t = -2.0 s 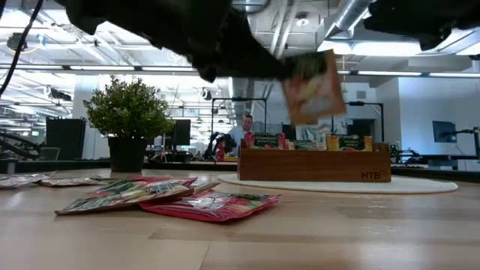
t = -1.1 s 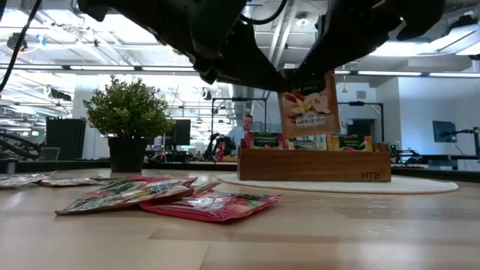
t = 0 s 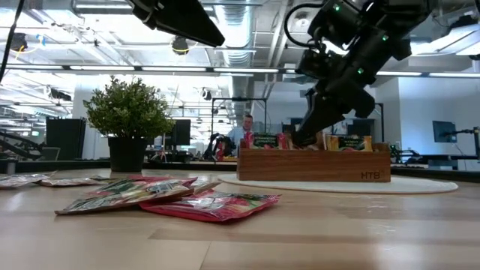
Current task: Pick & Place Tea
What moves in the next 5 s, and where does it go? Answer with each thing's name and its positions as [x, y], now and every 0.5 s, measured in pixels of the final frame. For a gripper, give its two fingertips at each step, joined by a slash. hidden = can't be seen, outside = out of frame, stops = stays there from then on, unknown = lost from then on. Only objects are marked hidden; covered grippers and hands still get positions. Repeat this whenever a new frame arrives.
brown vanilla cinnamon tea packet: [72, 181] [72, 181] [72, 181] [72, 181] [72, 181] [72, 181] [72, 181] [75, 180] [91, 179] [107, 178] [110, 179]
tan foil tea packet: [17, 180] [17, 180] [17, 180] [17, 180] [17, 180] [17, 180] [17, 180] [22, 182] [50, 182] [79, 183] [88, 183]
robot's left gripper: [219, 42]/[223, 41] [219, 42]/[223, 41] [211, 47]/[214, 48] [112, 120]/[112, 125] [35, 150]/[31, 162] [17, 153]/[4, 153] [14, 166]/outside [13, 181]/[7, 181] [76, 110]/[76, 110] [90, 75]/[90, 75] [44, 190]/[44, 190]
robot's right gripper: [296, 139]/[296, 139] [301, 138]/[299, 133] [295, 97]/[294, 93] outside/[395, 6] [395, 53]/[387, 56] [386, 48]/[379, 51] [386, 48]/[378, 52] [391, 49]/[383, 52] [358, 52]/[353, 56] [221, 84]/[227, 99] [129, 99]/[147, 122]

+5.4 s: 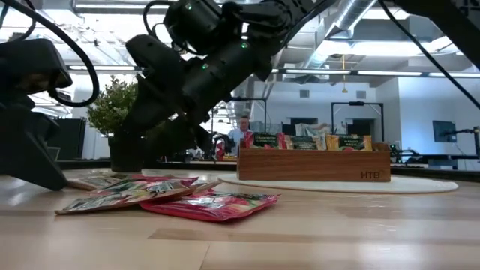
brown vanilla cinnamon tea packet: [113, 179] [115, 178] [120, 177] [139, 175] [203, 159] [267, 144] [306, 138] [307, 143] [311, 140] [310, 146] [307, 155]
tan foil tea packet: [96, 183] [103, 181] [113, 180] [101, 181] stops
dark-topped foil tea packet: [184, 189] [184, 189] [184, 189] [197, 184] [202, 186] [207, 187] stops
robot's left gripper: [58, 198]/[58, 198] [71, 190]/[71, 190] [92, 180]/[92, 180] [79, 172]/[79, 172] [94, 125]/[94, 125] [101, 146]/[101, 146] [107, 149]/[107, 149] stops
robot's right gripper: [113, 141]/[133, 158] [122, 161]/[142, 175] [125, 171]/[139, 182] [148, 172]/[148, 172] [225, 62]/[225, 62] [300, 91]/[300, 91] [303, 133]/[303, 133] [308, 122]/[308, 122] [307, 123]/[307, 123] [306, 129]/[306, 129] [309, 138]/[306, 132]

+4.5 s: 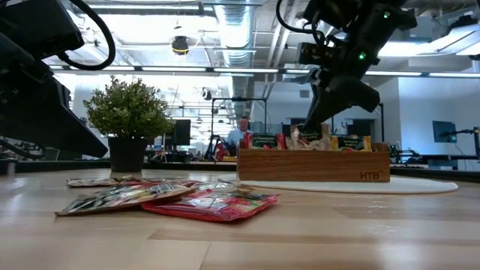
brown vanilla cinnamon tea packet: [310, 146] [307, 155] [310, 151] [312, 146] [309, 144] [306, 150] [305, 154] stops
brown vanilla cinnamon tea packet: [126, 198] [126, 198] [126, 198] [126, 198] [126, 198] [126, 198] [126, 198] [126, 198] [126, 198] [167, 200] [197, 195]
red strawberry tea packet: [210, 205] [210, 205] [210, 205] [210, 205] [210, 205] [210, 205] [210, 205] [210, 205] [210, 205] [229, 202] [241, 208]
red strawberry tea packet: [152, 187] [152, 187] [152, 187] [152, 187] [152, 187] [152, 187] [152, 187] [152, 187] [152, 187] [180, 187] [204, 186]
robot's left gripper: [105, 151]/[105, 151] [105, 151]/[105, 151] [105, 151]/[105, 151] [105, 151]/[105, 151] [105, 151]/[105, 151] [105, 151]/[105, 151] [105, 152]/[105, 152] [116, 136]/[116, 136] [114, 154]/[98, 152] [126, 217]/[116, 226] [165, 181]/[165, 181]
robot's right gripper: [306, 129]/[306, 129] [309, 138]/[306, 132] [314, 137]/[306, 140] [312, 138]/[310, 138] [304, 133]/[304, 133] [303, 132]/[302, 130] [297, 97]/[296, 90] [398, 37]/[370, 53] [352, 141]/[330, 140] [362, 138]/[337, 140] [314, 116]/[302, 125]

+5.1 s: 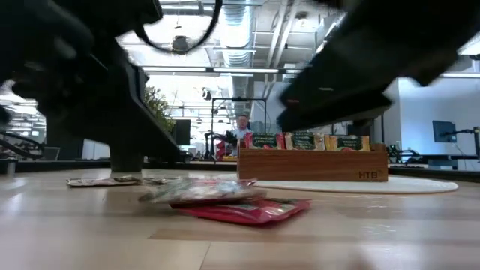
brown vanilla cinnamon tea packet: [203, 194] [197, 189] [225, 158] [306, 99] [372, 44] [404, 4] [391, 22] [344, 103] [346, 103] [343, 107] [317, 123]
red strawberry tea packet: [243, 210] [235, 209] [224, 208] stops
robot's left gripper: [176, 160]/[176, 160] [112, 196]/[112, 196] [163, 189]/[163, 189] [165, 155]/[165, 155] [301, 51]/[311, 38] [342, 8]/outside [337, 25]/[337, 25] [300, 96]/[300, 96] [298, 99]/[298, 99] [239, 95]/[243, 96] [214, 90]/[219, 94]
robot's right gripper: [283, 111]/[279, 127] [232, 160]/[252, 201] [217, 149]/[228, 174] [256, 153]/[257, 154] [387, 5]/[387, 6] outside outside/[385, 2] [413, 22]/[388, 49] [343, 72]/[335, 76] [355, 81]/[355, 81] [313, 95]/[313, 95]

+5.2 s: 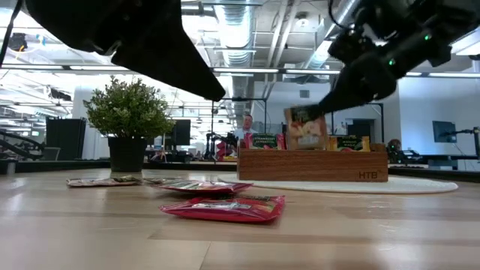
brown vanilla cinnamon tea packet: [306, 129] [302, 150] [301, 154] [301, 154] [301, 154] hidden hidden hidden hidden hidden hidden
red strawberry tea packet: [205, 187] [205, 187] [205, 187] [205, 187] [206, 186] [217, 187] [210, 187] [213, 187] [219, 187] [227, 187] [234, 191]
robot's left gripper: [214, 91]/[220, 94] [215, 90]/[220, 93] [216, 90]/[221, 93] [196, 102]/[197, 110] [153, 175]/[147, 183] [181, 175]/[180, 178] [196, 142]/[196, 144] [139, 151]/[137, 153] [175, 175]/[174, 178] [194, 159]/[195, 161] [148, 190]/[145, 192]
robot's right gripper: [309, 115]/[309, 115] [306, 139]/[305, 139] [303, 108]/[303, 101] [348, 51]/[338, 56] [282, 143]/[283, 161] [236, 173]/[248, 196] [243, 185]/[244, 186] [250, 190]/[251, 191] [228, 168]/[239, 188] [243, 173]/[245, 184] [244, 178]/[244, 178]

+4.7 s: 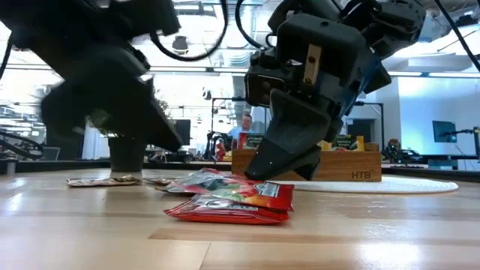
red strawberry tea packet: [227, 209] [227, 209] [233, 198] [244, 202] [252, 205] [250, 199] [234, 197] stops
red strawberry tea packet: [234, 189] [234, 193] [279, 192] [287, 193] [301, 188] [327, 158] [322, 137] [296, 137] [270, 136] [254, 138] [254, 143]
dark-topped foil tea packet: [193, 187] [193, 187] [191, 188] [192, 188] [190, 189] [182, 191] [177, 190] stops
robot's left gripper: [179, 146]/[179, 148] [170, 205]/[168, 207] [224, 169]/[224, 170] [232, 162]/[232, 162] [250, 202]/[250, 203] [246, 195]/[246, 196] [224, 126]/[224, 127] [204, 111]/[204, 112] [198, 116]/[198, 117] [198, 116]/[198, 117] [194, 112]/[194, 113]
robot's right gripper: [249, 180]/[250, 181] [253, 179]/[253, 179] [260, 175]/[261, 196] [260, 136]/[261, 164] [308, 168]/[306, 198] [293, 174]/[293, 177] [279, 110]/[279, 110] [239, 103]/[239, 103] [233, 131]/[233, 131] [234, 131]/[234, 129] [267, 65]/[271, 62]

